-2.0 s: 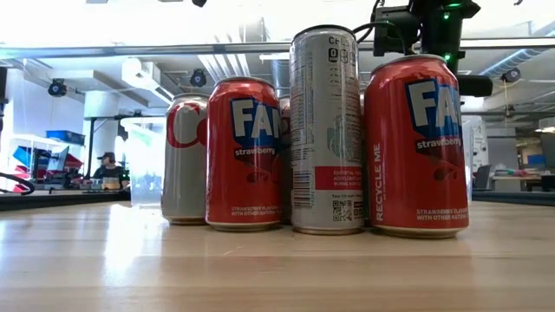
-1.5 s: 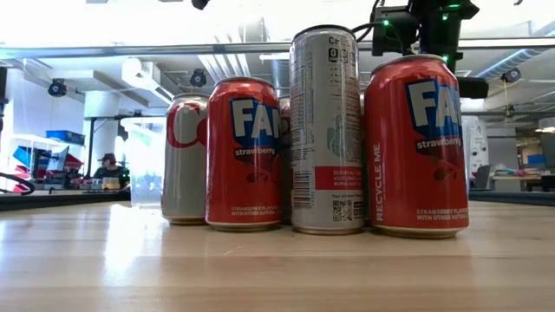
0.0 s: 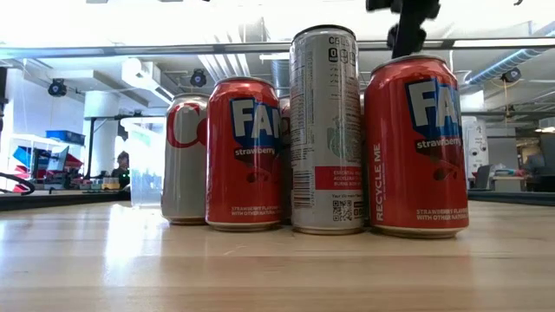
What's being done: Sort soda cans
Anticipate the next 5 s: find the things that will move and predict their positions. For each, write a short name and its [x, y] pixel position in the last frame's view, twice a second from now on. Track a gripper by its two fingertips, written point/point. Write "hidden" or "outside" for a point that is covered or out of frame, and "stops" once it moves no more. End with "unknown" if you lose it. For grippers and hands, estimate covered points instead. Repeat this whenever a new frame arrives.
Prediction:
slim silver can: hidden hidden hidden hidden [431, 80] [369, 18] [388, 78] hidden hidden hidden hidden
robot's right gripper: [399, 40]/[393, 62] [434, 14]/[405, 52] [424, 76]/[397, 98] [418, 114]/[397, 124] [452, 29]/[430, 53] outside/[369, 3] [389, 84]/[387, 85] [383, 128]/[388, 126] [375, 145]/[383, 142] [367, 153]/[377, 151] [364, 144]/[377, 142]

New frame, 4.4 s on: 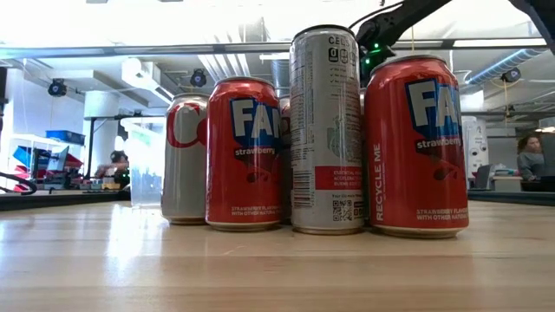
robot's left gripper: outside outside outside outside outside outside outside outside [157, 3]/outside [141, 13]/outside [135, 38]/[113, 15]
robot's right gripper: [370, 152]/[379, 150] [365, 151]/[377, 148] [357, 75]/[366, 85] [353, 60]/[372, 77] [333, 97]/[365, 108] [331, 122]/[364, 128] [335, 128]/[360, 132] [339, 93]/[360, 102] outside/[359, 16] [368, 31]/[382, 40] [400, 76]/[409, 79]

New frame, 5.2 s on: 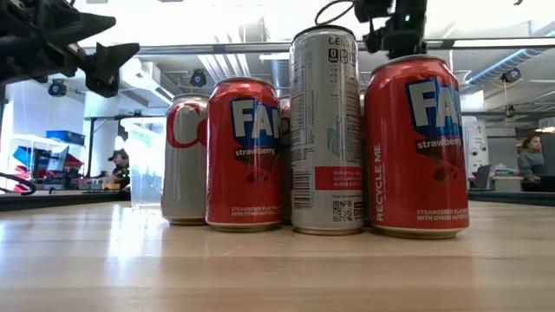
tall white Celsius can: [327, 130] [327, 130] [327, 130] [327, 130] [327, 130] [327, 130] [327, 130] [327, 130] [327, 130] [324, 114] [303, 32]
robot's left gripper: [137, 47]/[115, 24] [142, 72]/[125, 44] [144, 77]/[127, 49] [145, 82]/[129, 55] [145, 84]/[130, 58] [145, 85]/[130, 58] [145, 86]/[130, 59] [146, 86]/[130, 60] [146, 85]/[131, 58] [147, 66]/[132, 36] [148, 58]/[133, 27]
robot's right gripper: [400, 93]/[404, 94] [399, 127]/[402, 126] [398, 145]/[402, 145] [399, 138]/[406, 140] [368, 40]/[378, 56] outside outside/[326, 20] [321, 25]/[333, 63] [306, 67]/[325, 94] [315, 90]/[329, 106] outside/[323, 5]

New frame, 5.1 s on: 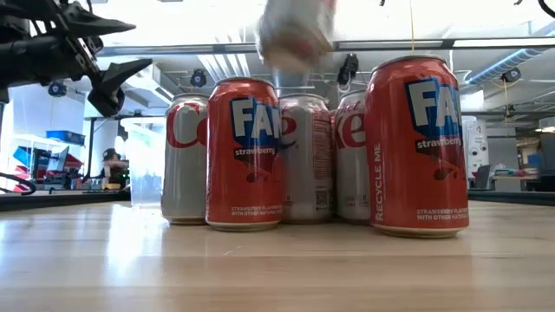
tall white Celsius can: [298, 16] [334, 22] [388, 52] hidden hidden hidden hidden hidden hidden hidden hidden
robot's left gripper: [151, 61]/[137, 30] [161, 62]/[152, 31] outside outside [206, 13]/outside [207, 9]/outside [218, 25]/outside [216, 50]/[211, 16] [236, 85]/[231, 56] [254, 119]/[253, 101] [252, 119]/[255, 105]
robot's right gripper: outside outside/[372, 9] [383, 62]/[398, 64] [383, 114]/[401, 112] [382, 136]/[401, 134] [377, 148]/[397, 146] [370, 131]/[394, 130] [347, 78]/[372, 84] [343, 55]/[370, 66] [348, 54]/[376, 64] [349, 50]/[374, 60]

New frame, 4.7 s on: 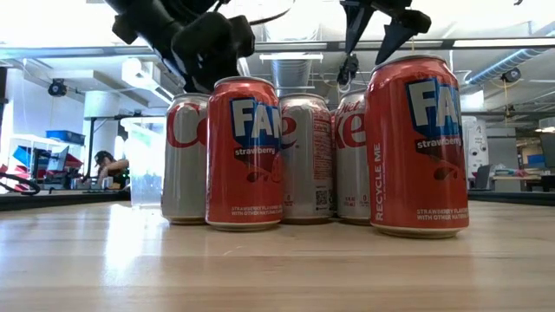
slim silver can: hidden [243, 71] [276, 3] [310, 1] [332, 0] [336, 0] hidden hidden [272, 0] [285, 3] [326, 18]
robot's left gripper: [256, 133]/[259, 118] [257, 65]/[258, 44] outside outside outside outside outside outside outside [292, 9]/outside [295, 20]/[298, 3]
robot's right gripper: [348, 53]/[375, 64] [340, 31]/[357, 46] outside outside outside outside outside outside outside outside outside

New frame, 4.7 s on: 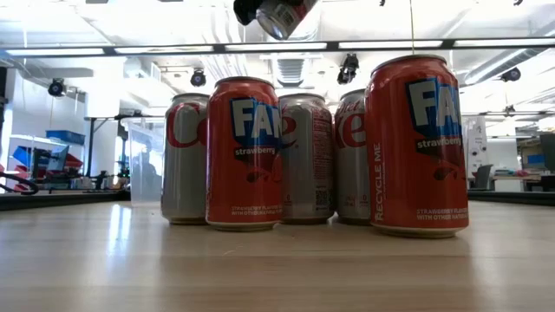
slim silver can: [294, 4] [348, 27] [402, 50] [431, 82] hidden hidden hidden hidden hidden hidden hidden
robot's left gripper: [295, 18]/[298, 2] [290, 21]/outside [257, 49]/[265, 31] [256, 42]/[262, 17] [236, 48]/[242, 20] [203, 55]/[206, 24] [189, 63]/[192, 25] [180, 2]/outside outside [136, 41]/outside [149, 74]/[110, 41]
robot's right gripper: outside outside [396, 35]/[411, 41] [418, 67]/[434, 67] [408, 116]/[424, 115] [410, 143]/[427, 141] [391, 102]/[413, 103] [328, 29]/[350, 47] outside outside/[295, 29] [244, 68]/[256, 88]

